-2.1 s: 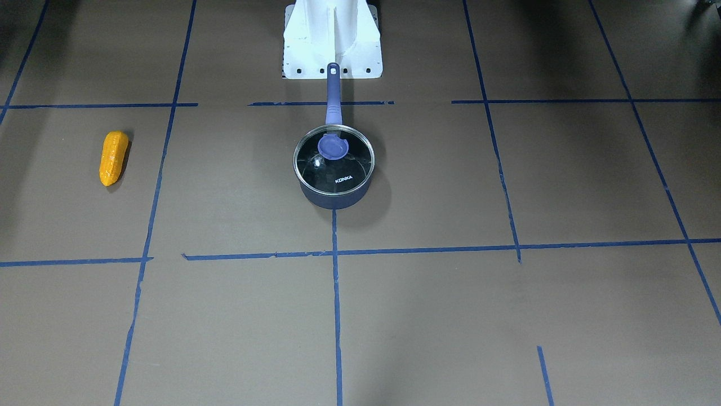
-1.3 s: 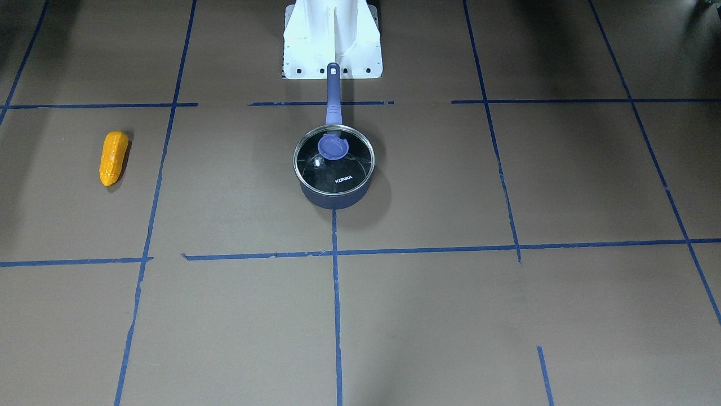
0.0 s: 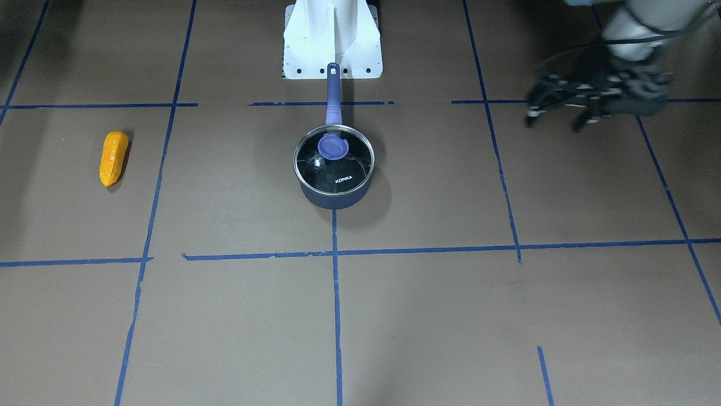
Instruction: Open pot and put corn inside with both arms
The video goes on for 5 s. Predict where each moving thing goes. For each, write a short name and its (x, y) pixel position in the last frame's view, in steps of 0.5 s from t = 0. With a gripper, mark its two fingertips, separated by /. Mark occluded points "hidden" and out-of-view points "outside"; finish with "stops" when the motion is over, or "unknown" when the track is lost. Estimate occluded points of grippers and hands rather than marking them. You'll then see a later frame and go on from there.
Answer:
glass lid with blue knob: (335, 159) (335, 159) (335, 159) (334, 158) (333, 157) (332, 156) (362, 156) (392, 156) (407, 161) (417, 167) (425, 171)
robot's left gripper: (581, 127)/(537, 122) (440, 129)/(398, 131) (378, 143)/(334, 147) (364, 151)/(322, 156) (358, 150)/(317, 154) (348, 147)/(319, 150) (346, 135)/(316, 137) (394, 144)/(363, 145) (460, 158)/(431, 157) (445, 170)/(419, 169) (449, 167)/(414, 165)

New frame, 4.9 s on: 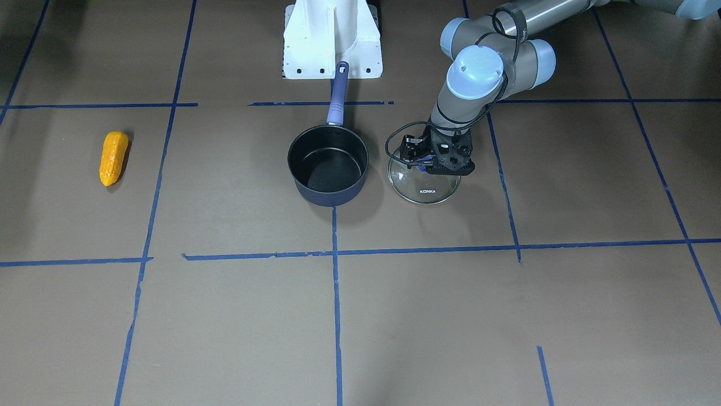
yellow corn cob: (114, 158) (114, 158) (114, 158) (114, 158) (114, 158) (118, 158) (133, 157) (148, 157) (186, 158) (249, 160) (311, 163)
robot's left gripper: (443, 168)/(415, 166) (487, 164)/(446, 159) (664, 170)/(616, 158) outside outside stops
robot's right gripper: outside outside outside outside (71, 151)/(27, 154) (128, 158)/(88, 159) (129, 164)/(100, 165) (139, 159)/(123, 160) (217, 162)/(199, 163) (305, 164)/(287, 164) (339, 162)/(319, 162)

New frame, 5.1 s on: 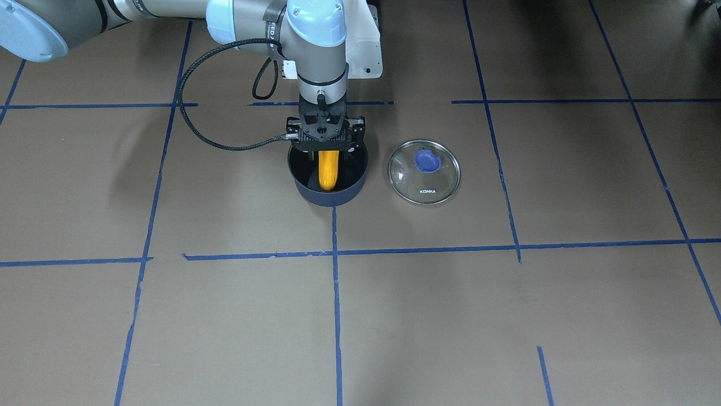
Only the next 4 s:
robot's right gripper: (344, 159)/(314, 159) (323, 169)/(278, 172) (151, 220)/(97, 233) outside outside outside stops

